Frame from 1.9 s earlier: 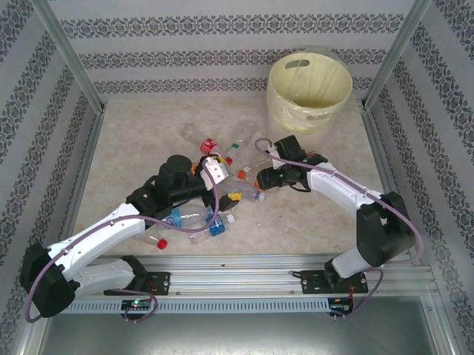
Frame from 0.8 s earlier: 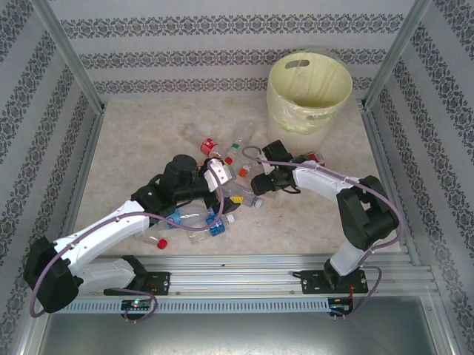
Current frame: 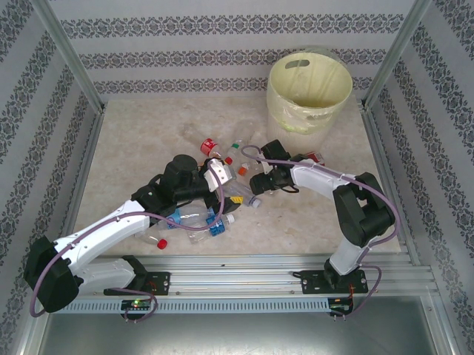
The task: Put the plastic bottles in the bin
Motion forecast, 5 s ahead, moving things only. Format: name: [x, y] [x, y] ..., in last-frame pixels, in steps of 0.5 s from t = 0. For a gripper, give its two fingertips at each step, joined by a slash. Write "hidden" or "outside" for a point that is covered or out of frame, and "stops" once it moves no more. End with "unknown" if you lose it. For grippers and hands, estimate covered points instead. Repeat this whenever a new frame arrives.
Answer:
orange-capped clear bottle: [261, 181] [271, 184] [271, 186] [269, 186] [270, 182] [270, 174] [269, 158] [274, 130] [283, 93] [298, 73] [307, 74]
robot's left gripper: [230, 169]/[242, 197] [230, 169]/[242, 197] [230, 169]/[242, 197] [230, 169]/[242, 197] [230, 170]/[242, 198] [230, 170]/[242, 198] [228, 162]/[243, 188] stops
robot's right gripper: [256, 188]/[274, 182] [267, 193]/[284, 189] [266, 189]/[285, 185] [263, 192]/[281, 186] [264, 192]/[278, 188] [266, 184]/[280, 180] [263, 170]/[277, 167] [265, 141]/[278, 138] [277, 105]/[291, 104] [293, 83]/[308, 83] [301, 84]/[315, 85]

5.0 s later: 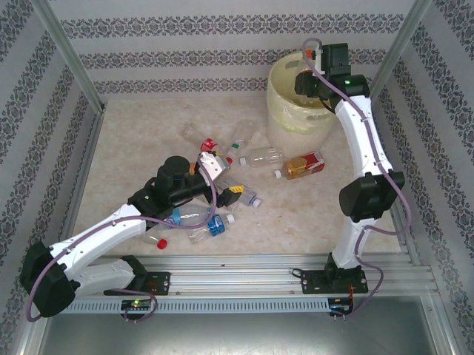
orange-capped clear bottle: [307, 74] [305, 87] hidden hidden hidden hidden hidden hidden hidden hidden hidden
blue-label bottle with white cap: [210, 228] [210, 228] [210, 228] [210, 228] [210, 228] [210, 228] [210, 228] [210, 228] [211, 228] [218, 225] [230, 219]
robot's left gripper: [226, 160]/[243, 186] [228, 161]/[243, 187] [228, 162]/[243, 188] [229, 163]/[243, 189] [228, 158]/[245, 184] [197, 172]/[222, 187] [186, 207]/[209, 218] [192, 223]/[210, 233] [192, 228]/[210, 239] [194, 234]/[211, 245] [207, 232]/[220, 239]
robot's right gripper: [301, 84]/[315, 85] [300, 94]/[314, 96] [297, 98]/[316, 100] [300, 87]/[322, 90] [306, 97]/[331, 100] [286, 153]/[309, 153] [273, 184]/[292, 181] [273, 201]/[289, 198] [270, 210]/[286, 205] [271, 212]/[286, 207] [270, 209]/[285, 211]

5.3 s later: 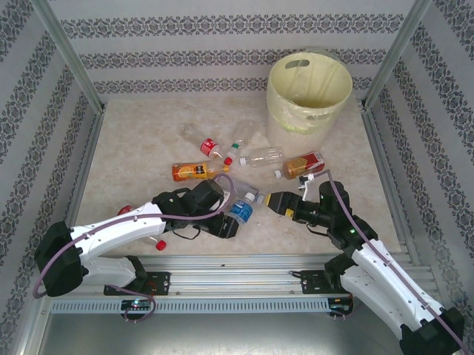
blue-label bottle with white cap: [237, 216] [249, 211] [261, 206] [273, 185] [288, 154] [307, 108] [314, 84] [304, 93] [297, 99] stops
robot's left gripper: [224, 225]/[236, 230] [241, 219]/[251, 222] [248, 217]/[258, 220] [249, 203]/[266, 214] [250, 172]/[266, 193] [250, 168]/[266, 194] [247, 164]/[264, 191] [239, 158]/[259, 184] [238, 158]/[258, 183] [237, 159]/[258, 185] [234, 161]/[255, 185]
robot's right gripper: [265, 200]/[277, 206] [256, 200]/[267, 208] [253, 199]/[261, 205] [262, 190]/[270, 193] [274, 156]/[287, 155] [298, 103]/[317, 103] [308, 69]/[328, 70] [294, 77]/[312, 77] [287, 90]/[309, 92] [294, 87]/[319, 89] [282, 140]/[307, 137]

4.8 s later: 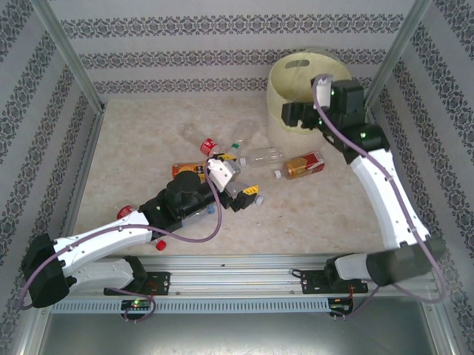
clear bottle with green band: hidden hidden [218, 194] [218, 194] [218, 194] [218, 194] [218, 194] [218, 194] [216, 192] [216, 190] [218, 178]
robot's left gripper: [237, 161]/[257, 186] [221, 165]/[244, 186] [215, 182]/[234, 206] [203, 189]/[221, 215] [203, 189]/[221, 215] [199, 188]/[218, 213] [199, 188]/[218, 213] [201, 190]/[219, 215] stops
robot's right gripper: [287, 107]/[313, 106] [282, 165]/[305, 162] [257, 195]/[275, 189] [234, 203]/[248, 195] [222, 203]/[233, 194] [223, 206]/[234, 196] [224, 204]/[234, 193] [221, 204]/[231, 192] [224, 210]/[233, 199] [225, 209]/[232, 201] [227, 197]/[234, 190]

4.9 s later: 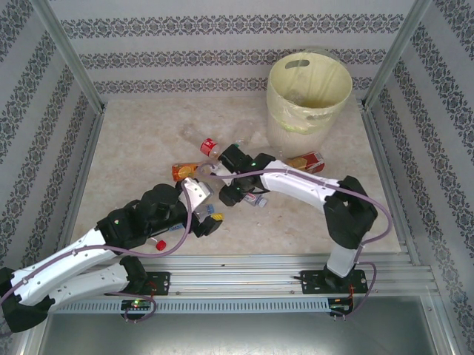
clear bottle with green band: [217, 181] [227, 158] [256, 118] [285, 79] [302, 67] [301, 80] hidden hidden hidden hidden hidden
robot's left gripper: [203, 189]/[221, 215] [211, 171]/[233, 194] [223, 150]/[245, 174] [225, 144]/[248, 166] [227, 149]/[249, 170] [226, 149]/[248, 171] [225, 149]/[247, 170] [227, 154]/[247, 177] [230, 160]/[248, 186] [234, 163]/[251, 190] [234, 164]/[251, 191]
robot's right gripper: [226, 199]/[233, 192] [235, 178]/[243, 173] [246, 143]/[256, 138] [277, 96]/[289, 94] [299, 86]/[310, 85] [298, 99]/[311, 99] [296, 94]/[313, 94] [310, 98]/[331, 99] [311, 141]/[330, 149] [306, 151]/[322, 166] [305, 150]/[317, 168]

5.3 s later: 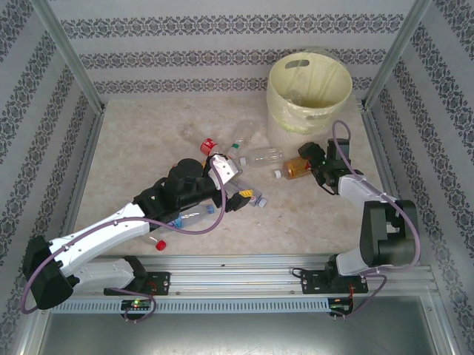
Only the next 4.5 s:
red and gold label bottle: [301, 166] [301, 166] [301, 165] [304, 164] [311, 162] [318, 160] [322, 144] [328, 96] [325, 61] [315, 74]
robot's right gripper: [303, 151]/[314, 169] [300, 154]/[311, 173] [300, 156]/[309, 174] [303, 158]/[310, 172] [312, 158]/[322, 171] [323, 161]/[336, 171] [319, 138]/[337, 142] [324, 91]/[346, 93] [324, 54]/[346, 56] [312, 62]/[331, 63]

